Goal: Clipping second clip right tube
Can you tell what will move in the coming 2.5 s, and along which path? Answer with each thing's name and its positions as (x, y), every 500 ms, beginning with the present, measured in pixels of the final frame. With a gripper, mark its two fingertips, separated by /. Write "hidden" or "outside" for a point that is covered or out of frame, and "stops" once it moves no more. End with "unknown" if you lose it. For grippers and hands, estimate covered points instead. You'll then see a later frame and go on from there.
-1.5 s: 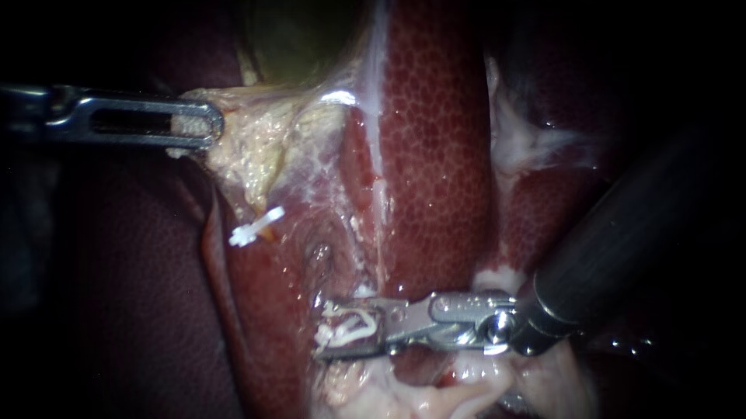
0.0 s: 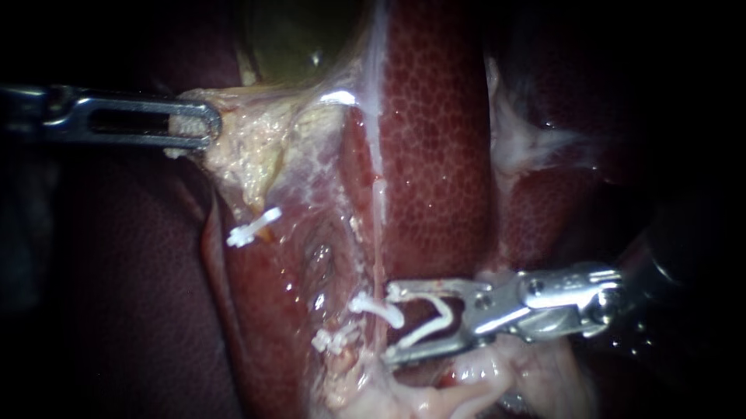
white surgical clip: (422, 315) (429, 289) (416, 283) (390, 291) (377, 292) (373, 292)
right gripper: (388, 289)/(385, 361) (401, 267)/(389, 325) (392, 264)/(376, 313) (367, 274)/(351, 316) (353, 277)/(337, 313) (349, 279)/(335, 310)

